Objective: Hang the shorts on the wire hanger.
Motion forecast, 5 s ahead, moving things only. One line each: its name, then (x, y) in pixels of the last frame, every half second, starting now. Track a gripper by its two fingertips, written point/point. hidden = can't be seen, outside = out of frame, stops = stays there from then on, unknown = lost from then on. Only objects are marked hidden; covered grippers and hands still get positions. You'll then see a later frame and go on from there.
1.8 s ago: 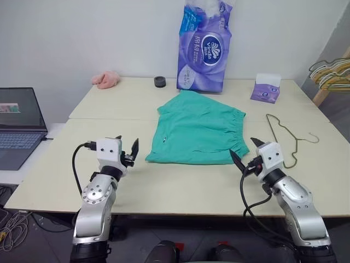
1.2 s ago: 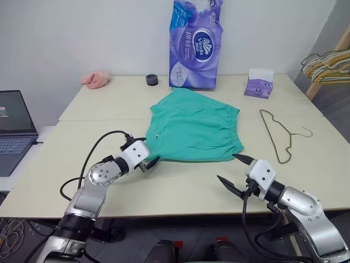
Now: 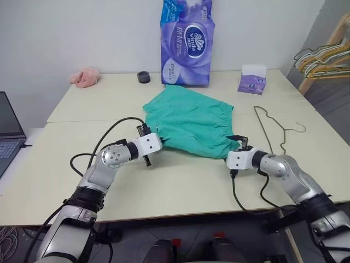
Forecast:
green shorts: (190, 121) (188, 135) (187, 153) (187, 165) (188, 170) (188, 174) (185, 175) stops
olive green wire hanger: (276, 130) (272, 129) (270, 128) (269, 128) (270, 128) (268, 128) (265, 127) (265, 129) (270, 132) (235, 124) (199, 128)
left gripper: (162, 138)/(166, 140) (161, 162)/(164, 165) (160, 193)/(162, 199) (160, 214)/(162, 221) (168, 211)/(166, 231) (180, 163)/(186, 187) (188, 134)/(198, 156) (189, 135)/(199, 158) (189, 135)/(199, 158) (162, 115)/(174, 129) (153, 130)/(163, 142)
right gripper: (223, 158)/(226, 136) (227, 164)/(228, 150) (233, 176)/(232, 170) (237, 187)/(236, 186) (250, 199)/(244, 181) (266, 167)/(273, 150) (267, 146)/(284, 138) (267, 147)/(279, 142) (270, 147)/(275, 144) (254, 138)/(255, 135) (231, 136)/(231, 134)

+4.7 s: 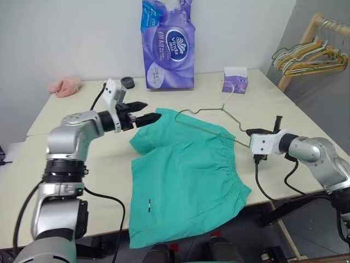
olive green wire hanger: (217, 120) (188, 133) (189, 143) (199, 147) (204, 160) (205, 161) (207, 161) (208, 162) (197, 141) (184, 142) (183, 142)
left gripper: (148, 105)/(162, 115) (157, 147)/(163, 160) (151, 144)/(157, 156) (146, 143)/(150, 158) (156, 155)/(159, 172) (162, 160)/(164, 179) (164, 161)/(166, 179) (146, 140)/(156, 152) (151, 150)/(156, 159) (157, 163)/(161, 175) (159, 166)/(162, 175)
right gripper: (246, 133)/(246, 130) (220, 138)/(220, 136) (221, 142)/(221, 140) (230, 144)/(230, 142) (236, 162)/(236, 157) (241, 172)/(240, 154) (239, 172)/(242, 160) (242, 157)/(242, 155) (231, 133)/(232, 130) (220, 125)/(220, 122) (220, 132)/(221, 121)

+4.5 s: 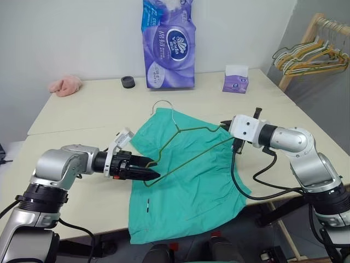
olive green wire hanger: (184, 142) (183, 142) (182, 141) (182, 138) (189, 149) (194, 155) (195, 155) (196, 152) (246, 150) (276, 159) (266, 159)
left gripper: (157, 163)/(161, 175) (159, 166)/(162, 175) (160, 169)/(163, 175) (161, 169)/(164, 172) (157, 162)/(159, 165) (162, 163)/(163, 167) (164, 162)/(165, 167) (172, 153)/(172, 167) (156, 134)/(162, 145) (168, 142)/(171, 157) (168, 140)/(172, 154)
right gripper: (220, 125)/(220, 122) (220, 132)/(221, 121) (219, 138)/(222, 121) (221, 152)/(225, 124) (227, 164)/(236, 140) (220, 178)/(226, 159) (219, 173)/(220, 168) (220, 175)/(221, 173) (260, 185)/(261, 183) (281, 199)/(282, 197) (274, 198)/(275, 196)

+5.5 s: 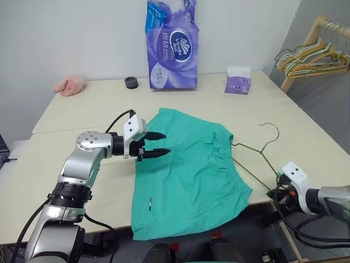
green shorts: (186, 174) (185, 175) (183, 174) (180, 176) (180, 177) (180, 178) (180, 179) (180, 179) stops
olive green wire hanger: (253, 157) (238, 143) (218, 134) (202, 146) (197, 149) (197, 151) (197, 153) (197, 151) (196, 149) (195, 148) (188, 152)
left gripper: (167, 136)/(171, 151) (167, 135)/(172, 149) (165, 108)/(173, 129) (173, 121)/(174, 146) (174, 137)/(172, 159) (173, 147)/(173, 159) (171, 156)/(173, 160) (171, 156)/(173, 158) (170, 154)/(172, 156) (169, 155)/(171, 157) (160, 161)/(162, 164)
right gripper: (266, 194)/(267, 192) (247, 177)/(248, 175) (232, 163)/(234, 161) (225, 165)/(226, 163) (229, 164)/(230, 158) (245, 167)/(247, 152) (261, 171)/(265, 146) (250, 182)/(260, 160) (227, 196)/(238, 182) (231, 186)/(233, 185) (237, 184)/(238, 182)

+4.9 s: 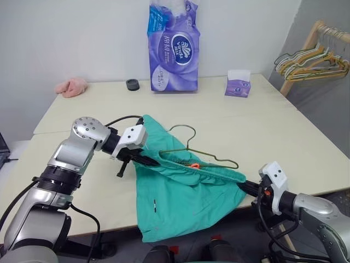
green shorts: (182, 180) (183, 182) (184, 182) (187, 181) (198, 177) (202, 177) (202, 178) (202, 177) (203, 177) (205, 177) (208, 178)
olive green wire hanger: (186, 153) (197, 147) (194, 160) (196, 166) (203, 160) (208, 163) (209, 164) (208, 160) (205, 153) (210, 151) (213, 152)
left gripper: (158, 163)/(160, 165) (169, 156)/(171, 158) (164, 165)/(166, 167) (164, 168)/(166, 170) (174, 162)/(176, 164) (177, 163)/(179, 165) (178, 163)/(180, 165) (178, 159)/(180, 161) (177, 151)/(180, 154) (171, 140)/(176, 151) (167, 150)/(170, 155)
right gripper: (236, 184)/(237, 182) (238, 185)/(239, 182) (238, 185)/(239, 183) (239, 182)/(240, 180) (231, 167)/(233, 164) (241, 178)/(247, 160) (234, 183)/(242, 162) (228, 180)/(234, 166) (228, 175)/(231, 170) (233, 175)/(235, 172) (237, 178)/(240, 174)

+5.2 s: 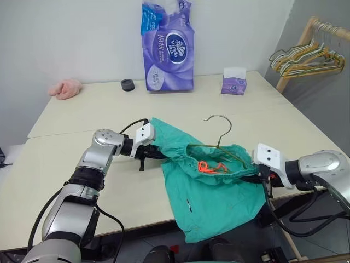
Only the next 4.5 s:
green shorts: (209, 179) (211, 180) (211, 179) (217, 178) (245, 170) (287, 158) (328, 146) (332, 163) (338, 162) (338, 162)
olive green wire hanger: (214, 153) (220, 154) (218, 153) (233, 147) hidden hidden hidden hidden hidden hidden
left gripper: (166, 155)/(168, 157) (163, 147)/(166, 151) (163, 146)/(167, 156) (163, 130)/(168, 146) (186, 123)/(192, 143) (231, 124)/(234, 149) (275, 125)/(277, 156) (297, 111)/(298, 146) (303, 103)/(304, 140) (293, 105)/(294, 139)
right gripper: (239, 179)/(241, 175) (245, 180)/(247, 177) (242, 178)/(245, 175) (251, 177)/(254, 175) outside outside outside outside outside outside

